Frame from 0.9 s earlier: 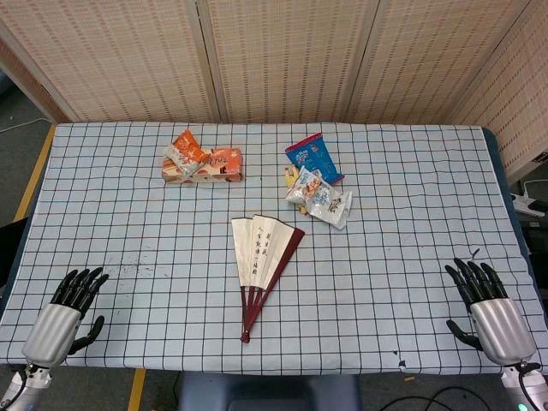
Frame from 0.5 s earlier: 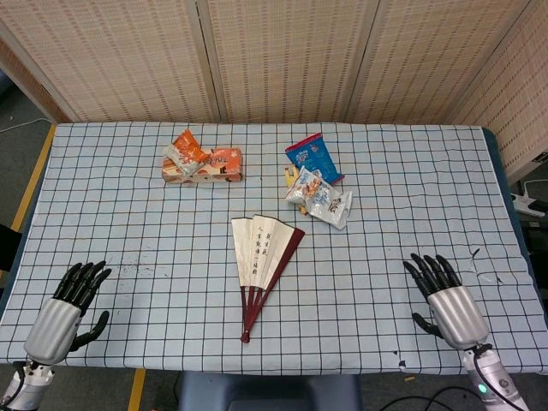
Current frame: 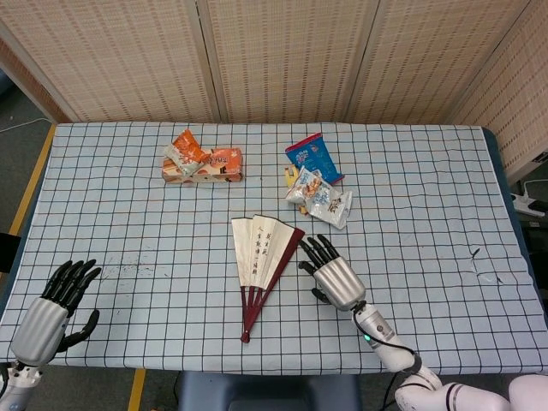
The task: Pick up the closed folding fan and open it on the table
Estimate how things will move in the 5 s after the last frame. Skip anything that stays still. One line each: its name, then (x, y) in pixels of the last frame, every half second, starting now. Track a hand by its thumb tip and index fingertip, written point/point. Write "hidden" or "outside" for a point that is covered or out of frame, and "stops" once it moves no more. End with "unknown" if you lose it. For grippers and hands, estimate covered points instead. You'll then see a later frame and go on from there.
paper folding fan with dark red ribs: (261, 262) (261, 262) (260, 261) (255, 263) (244, 260) (233, 267) (230, 266) (240, 244) (237, 254) (259, 270) (288, 282)
left robot hand: (96, 311)/(100, 269) (92, 311)/(95, 269) (91, 305)/(93, 262) (93, 302)/(97, 259) (158, 303)/(163, 259) (187, 292)/(189, 264) (201, 284)/(204, 270) (167, 277)/(172, 253) (155, 259)/(157, 252) (154, 281)/(154, 254) (147, 294)/(146, 257)
right robot hand: (313, 290)/(300, 265) (277, 286)/(265, 266) (266, 285)/(255, 266) (256, 280)/(250, 265) (240, 275)/(237, 261) (235, 274)/(233, 263) (234, 273)/(233, 262) (254, 262)/(252, 251) (271, 266)/(269, 256) (293, 300)/(287, 285) (325, 323)/(314, 304)

